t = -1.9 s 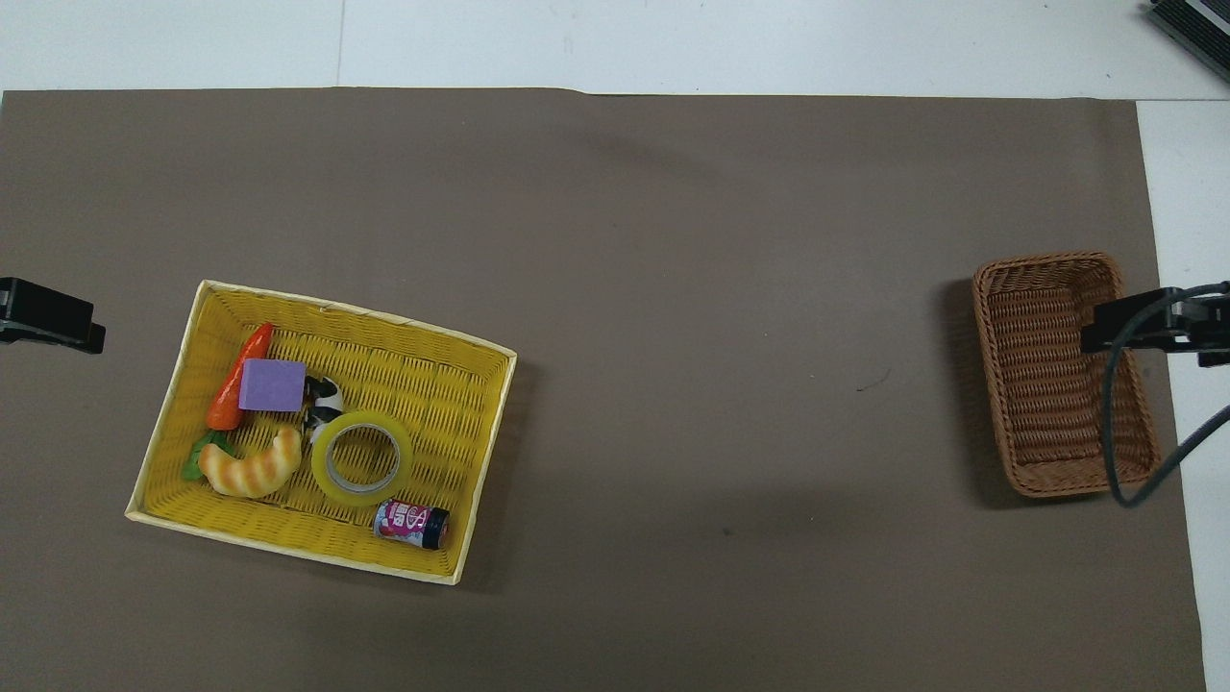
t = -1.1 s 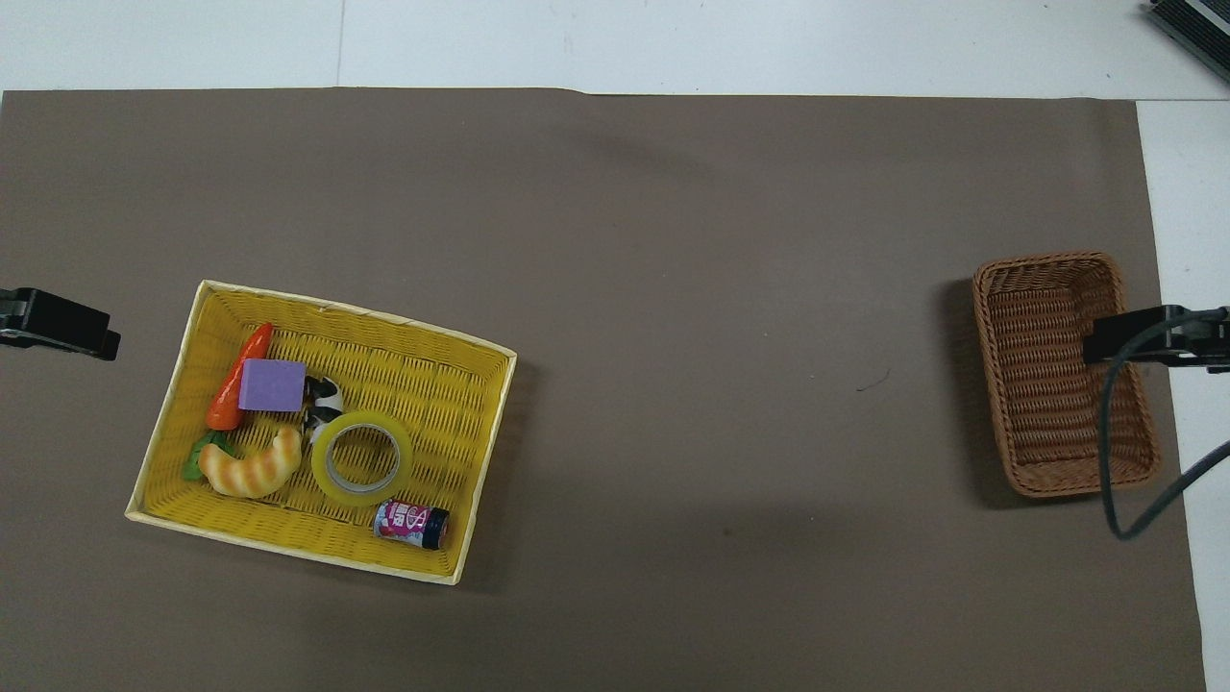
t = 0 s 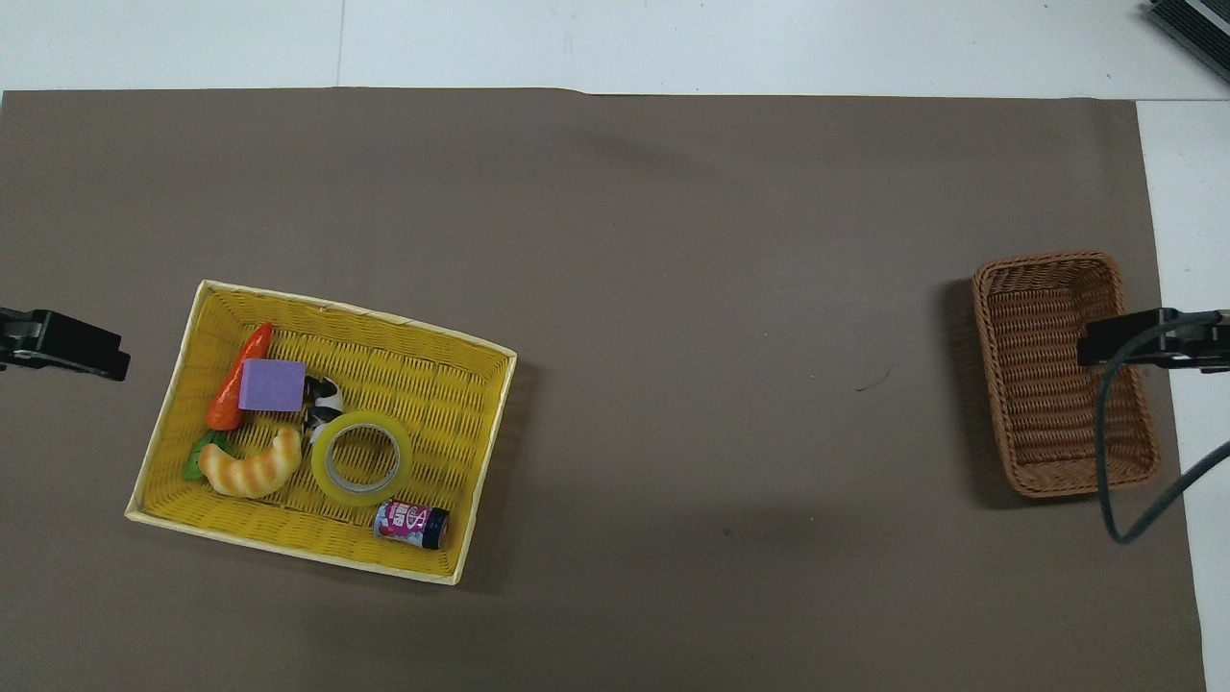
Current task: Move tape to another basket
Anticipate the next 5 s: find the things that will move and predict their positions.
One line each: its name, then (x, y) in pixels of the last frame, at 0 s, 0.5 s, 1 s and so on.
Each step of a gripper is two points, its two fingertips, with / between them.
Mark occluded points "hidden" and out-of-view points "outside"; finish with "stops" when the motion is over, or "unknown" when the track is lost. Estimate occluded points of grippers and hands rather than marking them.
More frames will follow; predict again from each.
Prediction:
yellow tape roll: (361, 456) (361, 456) (361, 456) (362, 456) (366, 457) (364, 444) (346, 409) (435, 411) (558, 430) (642, 429) (666, 395)
robot's left gripper: (114, 365)/(1, 356) (183, 383)/(81, 372) (272, 410)/(185, 397) (319, 433)/(241, 422) (355, 456)/(305, 449) (347, 441)/(329, 438) (320, 404)/(299, 403) (395, 406)/(373, 409) (538, 436)/(516, 440) (616, 435)/(594, 439) (640, 401)/(619, 407)
robot's right gripper: (1200, 356)/(1088, 349) (1198, 356)/(1087, 350) (1196, 357)/(1085, 352) (1178, 350)/(1070, 345) (1149, 333)/(1046, 327) (1110, 308)/(1013, 303) (1029, 314)/(936, 310) (884, 358)/(795, 350) (788, 365)/(709, 349) (725, 372)/(656, 358) (752, 373)/(693, 372)

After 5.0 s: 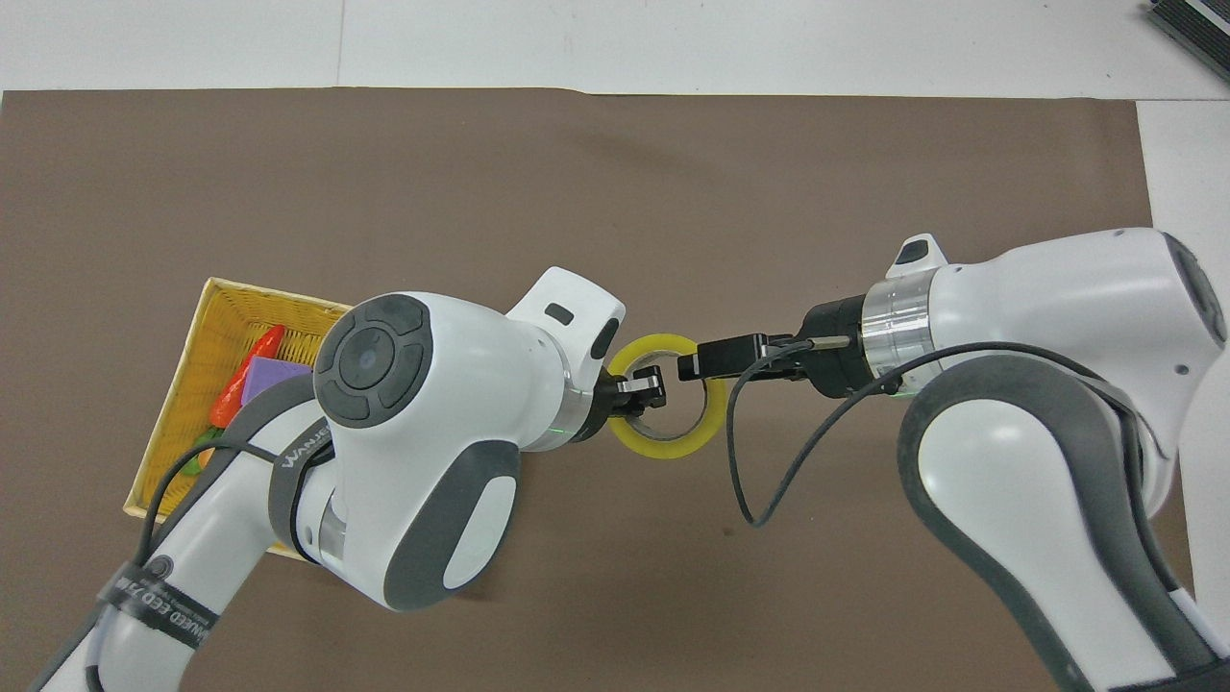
yellow tape roll: (665, 396) (678, 391) (693, 389) (705, 382) (908, 389) (1038, 356) (1083, 322) (1074, 335) (1069, 355) (1059, 363) (1061, 362)
robot's left gripper: (638, 402)/(617, 408) (652, 397)/(632, 404) (677, 393)/(637, 407) (626, 382)/(541, 421) (499, 339)/(417, 380) (281, 301)/(190, 326) (138, 327)/(30, 334) (93, 343)/outside (84, 343)/outside (90, 344)/outside (104, 337)/outside
robot's right gripper: (752, 370)/(693, 368) (736, 387)/(697, 391) (721, 388)/(721, 388) (724, 387)/(724, 387) (905, 397)/(905, 397) (1075, 367)/(1075, 367) (1082, 325)/(1082, 325) (1076, 342)/(1076, 342) (1078, 359)/(1078, 359) (1068, 366)/(1066, 366) (1094, 359)/(1062, 359)

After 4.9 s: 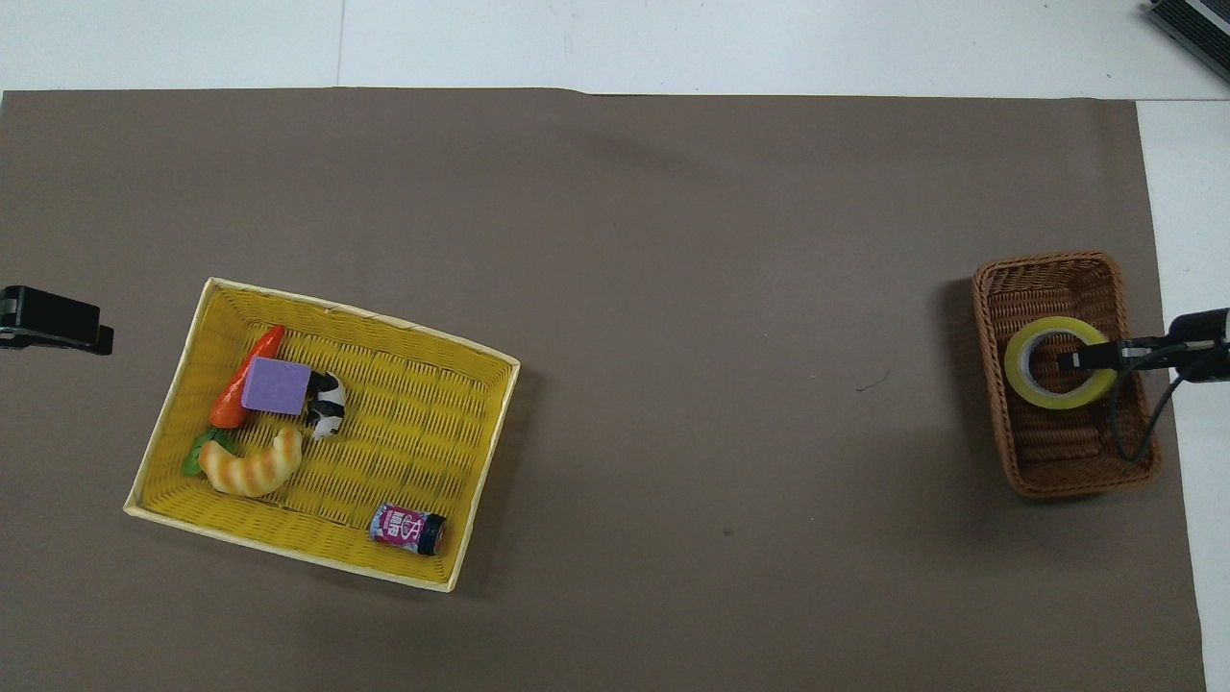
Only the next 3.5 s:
robot's left gripper: (98, 339)/outside (106, 331)/outside (112, 325)/outside (115, 327)/(4, 333) (121, 331)/(10, 337) (126, 333)/(15, 338) (101, 353)/outside (81, 362)/outside
robot's right gripper: (1084, 363)/(1060, 363) (1144, 323)/(1093, 326) (1161, 282)/(1104, 293) (1137, 267)/(1061, 276) (1068, 307)/(986, 303) (1024, 321)/(936, 306) (1174, 329)/(1076, 300) (1196, 348)/(1093, 330)

